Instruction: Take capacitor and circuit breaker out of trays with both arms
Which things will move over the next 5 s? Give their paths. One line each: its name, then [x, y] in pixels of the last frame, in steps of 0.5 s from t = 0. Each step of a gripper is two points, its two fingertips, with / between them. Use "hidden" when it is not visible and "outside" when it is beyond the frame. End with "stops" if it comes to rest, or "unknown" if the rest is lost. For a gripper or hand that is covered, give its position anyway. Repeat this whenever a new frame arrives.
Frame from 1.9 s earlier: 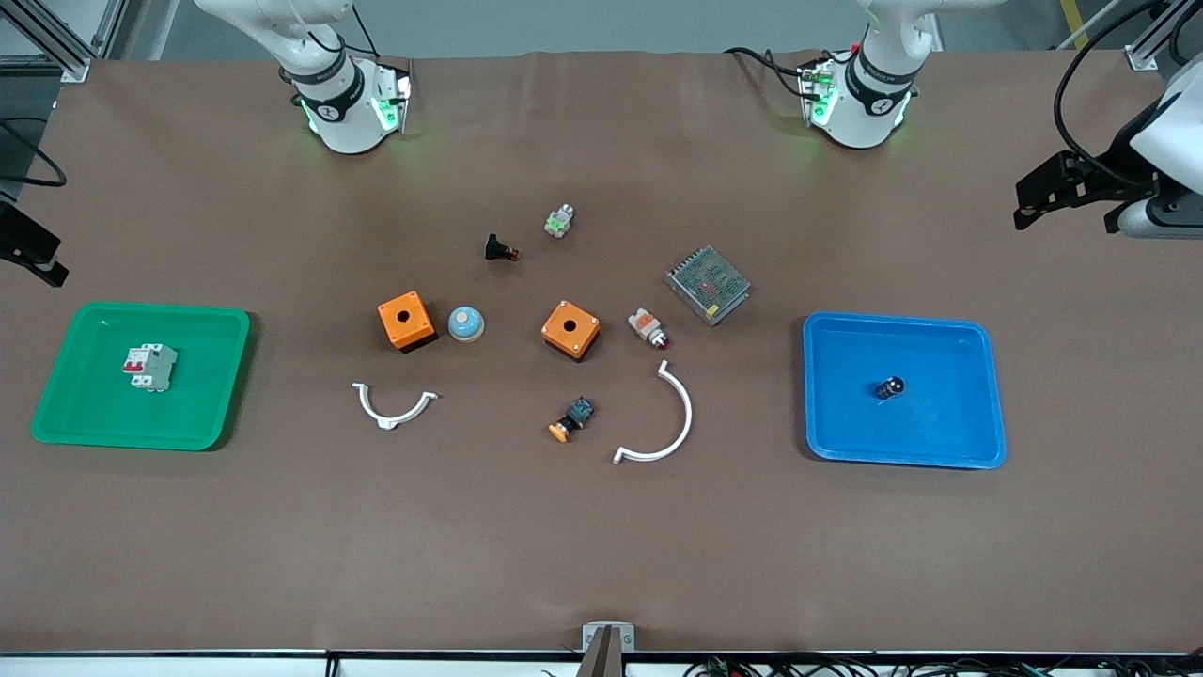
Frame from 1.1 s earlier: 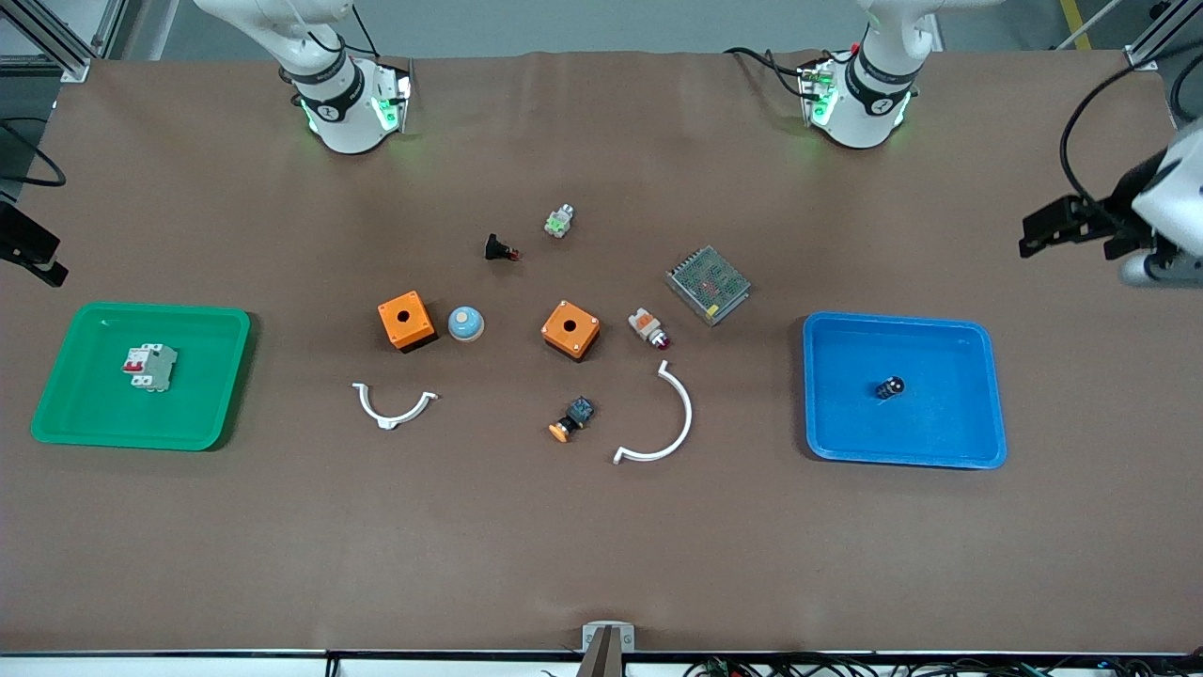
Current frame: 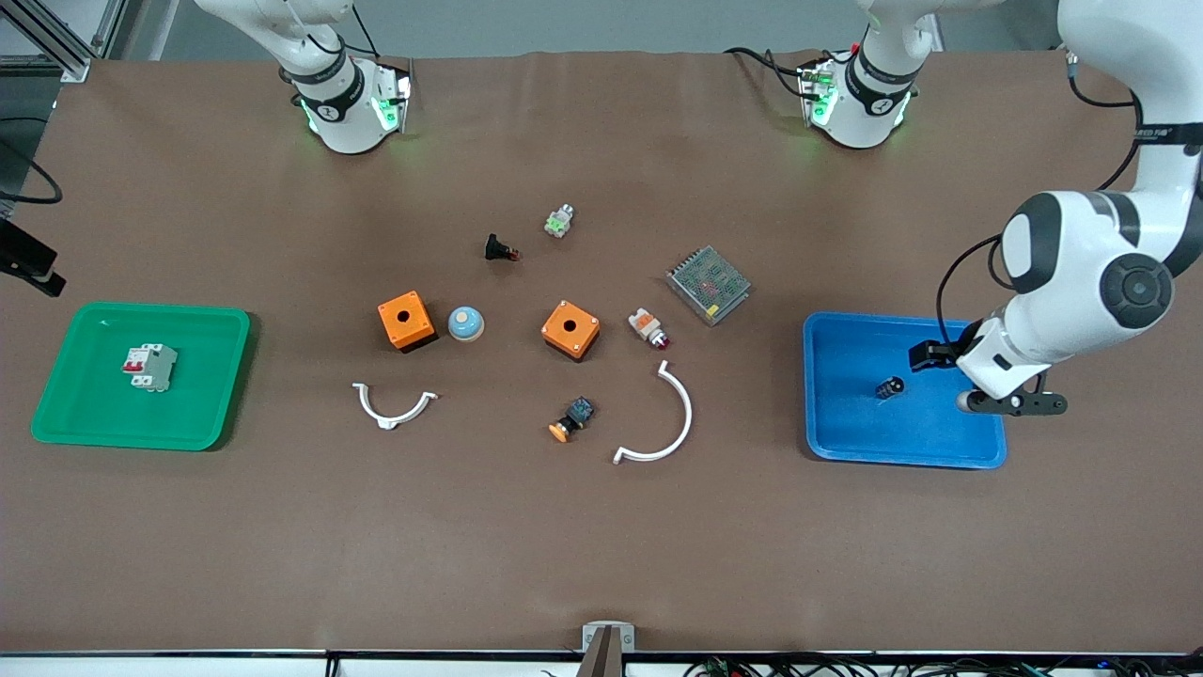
small black capacitor: [889, 387] [889, 387] [889, 387] [889, 387] [885, 383] [827, 367] [709, 357] hidden hidden [635, 370] [635, 370]
white and red circuit breaker: [150, 367] [150, 367] [150, 367] [150, 367] [150, 367] [150, 367] [150, 367] [150, 367] [145, 365] [125, 365] [148, 379]
robot's left gripper: [915, 367]/[961, 368] [892, 378]/[931, 379] [878, 384]/[912, 386] [879, 389]/[898, 390] [881, 391]/[899, 392] [828, 374]/[848, 375] [700, 364]/[720, 361] [634, 368]/[651, 363] [625, 373]/[641, 368] [616, 393]/[661, 378] [707, 423]/[759, 398]
robot's right gripper: outside/[58, 290] outside/[39, 355] outside/[61, 353] [53, 349]/[109, 348] [78, 357]/[131, 356] [101, 353]/[150, 355] [114, 359]/[160, 361] [130, 361]/[158, 362] [130, 364]/[151, 365] [105, 355]/[126, 355] [121, 378]/[146, 378]

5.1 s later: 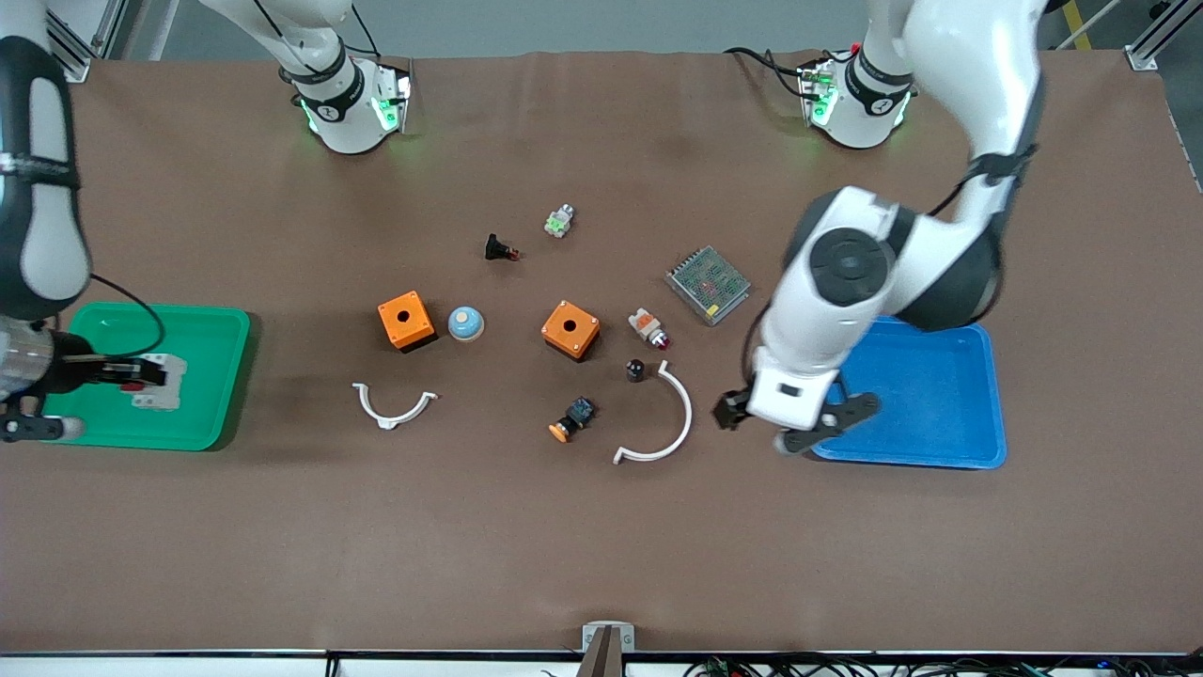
white and red circuit breaker: [156, 382] [311, 373] [434, 367] [482, 371] [494, 372] stops
robot's left gripper: [736, 424]/[790, 398] [908, 396]/[973, 370] [1013, 372]/[1075, 340] [1017, 362]/[1081, 331] [1026, 352]/[1099, 329] [1044, 321]/[1125, 306] [1071, 285]/[1158, 274] [1090, 253]/[1176, 245] [1075, 240]/[1161, 234] [1054, 228]/[1138, 224] [1001, 228]/[1084, 230]
robot's right gripper: [142, 377]/[167, 378] [293, 366]/[316, 371] [418, 358]/[440, 365] [480, 359]/[500, 364] [484, 367]/[504, 370] [478, 366]/[510, 371] [440, 323]/[496, 329] [310, 255]/[378, 259] [138, 258]/[209, 263] [41, 251]/[117, 255] [4, 224]/[86, 229]

